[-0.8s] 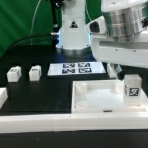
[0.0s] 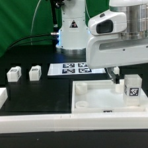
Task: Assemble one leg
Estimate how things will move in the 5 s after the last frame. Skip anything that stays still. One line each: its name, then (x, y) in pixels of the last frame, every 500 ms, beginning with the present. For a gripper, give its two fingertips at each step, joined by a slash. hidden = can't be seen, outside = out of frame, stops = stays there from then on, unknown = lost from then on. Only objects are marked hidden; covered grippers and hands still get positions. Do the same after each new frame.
gripper: (120, 82)/outside (124, 82)/(144, 79) (127, 81)/(140, 80) (127, 81)/(139, 82) (132, 79)/(139, 83) (132, 78)/(140, 84) (124, 79)/(146, 86) (116, 83)/(146, 83) (116, 86)/(145, 81) (124, 85)/(137, 83) (124, 84)/(137, 83)

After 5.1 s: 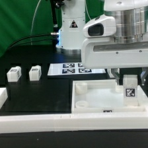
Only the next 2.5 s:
gripper: (124, 84)/(137, 84) (126, 83)/(137, 85) (130, 81)/(135, 86) (132, 81)/(133, 87) (132, 79)/(134, 91) (132, 79)/(135, 91)

